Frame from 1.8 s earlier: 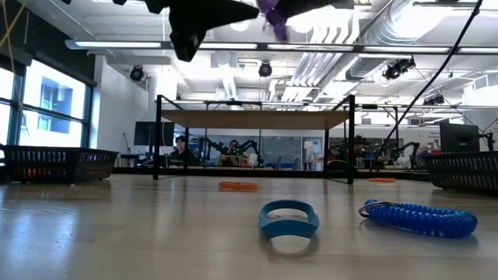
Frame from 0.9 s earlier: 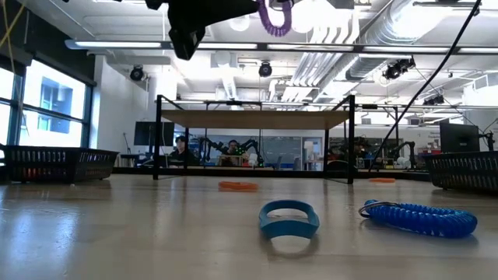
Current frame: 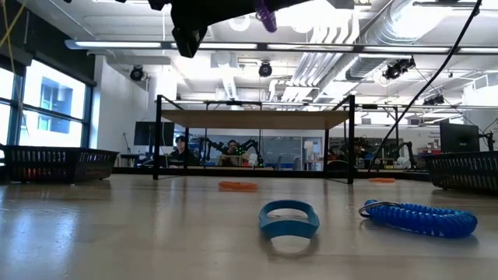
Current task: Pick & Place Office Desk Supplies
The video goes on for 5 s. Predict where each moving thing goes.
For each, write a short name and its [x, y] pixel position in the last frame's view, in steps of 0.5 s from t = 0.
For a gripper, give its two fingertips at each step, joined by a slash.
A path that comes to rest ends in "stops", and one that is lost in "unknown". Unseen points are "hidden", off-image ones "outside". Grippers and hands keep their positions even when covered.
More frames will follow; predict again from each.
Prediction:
purple spiral wrist coil: [264, 9] [259, 12] [260, 18] [251, 28] [242, 38] [177, 33] [117, 96] [77, 117] [73, 117] [57, 121] hidden
robot's left gripper: [259, 4]/outside [259, 14]/outside [256, 11]/[256, 8] [248, 13]/[248, 11] [241, 34]/[241, 32] [177, 31]/[177, 30] [117, 95]/[118, 95] [77, 116]/[78, 116] [70, 116]/[71, 117] [54, 119]/[54, 119] [57, 115]/[60, 118]
robot's right gripper: [265, 10]/[265, 10] [262, 13]/[263, 13] [261, 15]/[261, 15] [259, 38]/[262, 40] [263, 40]/[275, 44] [266, 45]/[277, 52] [269, 50]/[282, 58] [288, 64]/[300, 72] [287, 61]/[301, 73] [293, 60]/[308, 76] [292, 58]/[307, 74]

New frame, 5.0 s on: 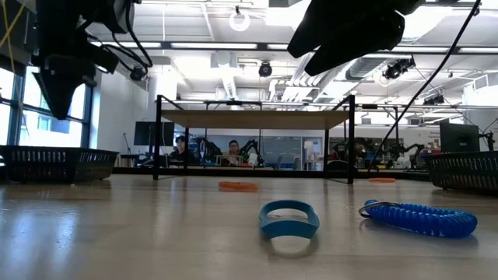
robot's left gripper: [57, 115]/[60, 118] [94, 76]/[90, 66] [57, 63]/[36, 48] outside outside outside outside outside outside outside [14, 218]/outside
robot's right gripper: [292, 58]/[307, 74] [282, 61]/[297, 73] [274, 62]/[289, 73] [274, 62]/[288, 73] [287, 63]/[294, 76] [280, 58]/[288, 72] [277, 54]/[285, 70] stops

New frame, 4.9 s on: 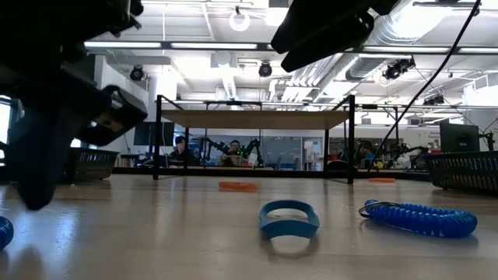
blue spiral wrist coil: [3, 233] [8, 236] [9, 241] [7, 185] [72, 47] [83, 97] [68, 126] hidden hidden hidden hidden
robot's left gripper: [24, 204]/outside outside outside outside [80, 35]/[80, 35] [80, 85]/[80, 85] [61, 111]/[61, 111] [70, 130]/[71, 130] [61, 129]/[62, 129] [53, 126]/[59, 129] [101, 95]/[105, 92]
robot's right gripper: [276, 53]/[285, 70] [275, 52]/[284, 69] [275, 52]/[284, 69] [276, 53]/[285, 70] [276, 53]/[285, 70] [277, 53]/[285, 70] [283, 73]/[291, 88] [278, 72]/[287, 88] [277, 71]/[286, 87] [275, 72]/[284, 87] [272, 73]/[282, 87]

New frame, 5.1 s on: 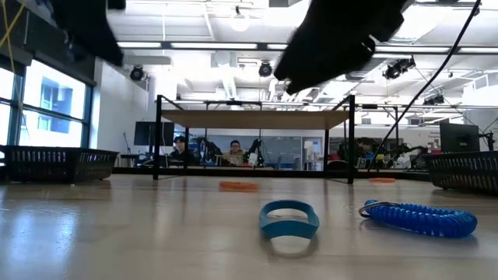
orange spiral wrist coil: [238, 186] [238, 186] [238, 186] [238, 186] [238, 186] [238, 186] [238, 186] [238, 183] [271, 128] [380, 71] [479, 97]
robot's left gripper: [121, 68]/[122, 61] [132, 47]/[125, 33] [130, 41]/[120, 23] [121, 37]/[109, 19] [121, 37]/[109, 18] [121, 37]/[109, 18] [121, 37]/[108, 18] [120, 36]/[108, 18] [118, 38]/[106, 20] [107, 30]/[92, 10] [104, 30]/[88, 9]
robot's right gripper: [279, 81]/[289, 95] [291, 121]/[287, 116] [232, 142]/[240, 140] [228, 192]/[234, 184] [229, 191]/[233, 185] [226, 186]/[233, 179] [239, 209]/[244, 204] [243, 205]/[243, 205] [262, 124]/[262, 124] [376, 68]/[376, 68] [482, 97]/[482, 97]

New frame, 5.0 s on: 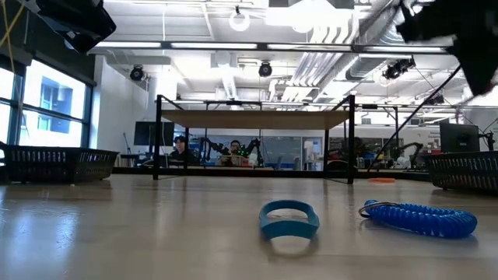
orange spiral wrist coil: [479, 94] [490, 140] hidden hidden hidden hidden hidden hidden hidden hidden hidden
robot's left gripper: [105, 30]/[89, 10] [98, 28]/[81, 7] [101, 29]/[85, 9] [101, 28]/[86, 6] [101, 28]/[86, 6] [100, 31]/[85, 10] [100, 31]/[84, 10] [97, 38]/[81, 18] [126, 81]/[118, 72] [154, 89]/[152, 83] [170, 94]/[168, 88]
robot's right gripper: [478, 94]/[478, 94] [496, 131]/[496, 131] [489, 134]/[496, 125] [413, 74]/[429, 74] [371, 97]/[388, 99] [365, 129]/[384, 130] [367, 132]/[386, 132] [341, 95]/[357, 101] [336, 66]/[349, 74] [324, 72]/[334, 80] [359, 99]/[370, 99]

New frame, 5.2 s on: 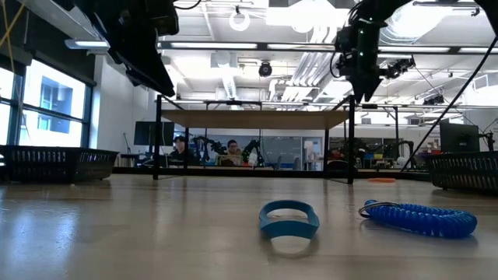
robot's left gripper: [172, 95]/[171, 89] [176, 94]/[175, 88] [177, 94]/[176, 88] [178, 95]/[177, 89] [181, 99]/[181, 94] [181, 99]/[181, 94] [180, 97]/[179, 91] [178, 94]/[174, 88] [168, 98]/[162, 91] [161, 97]/[154, 88] [164, 95]/[157, 87]
robot's right gripper: [360, 102]/[368, 101] [340, 98]/[345, 96] [351, 109]/[353, 108] [363, 125]/[363, 125] [365, 125]/[365, 125] [351, 98]/[351, 98] [350, 91]/[350, 91] [352, 80]/[352, 80] [375, 46]/[375, 46] [366, 26]/[366, 26] outside

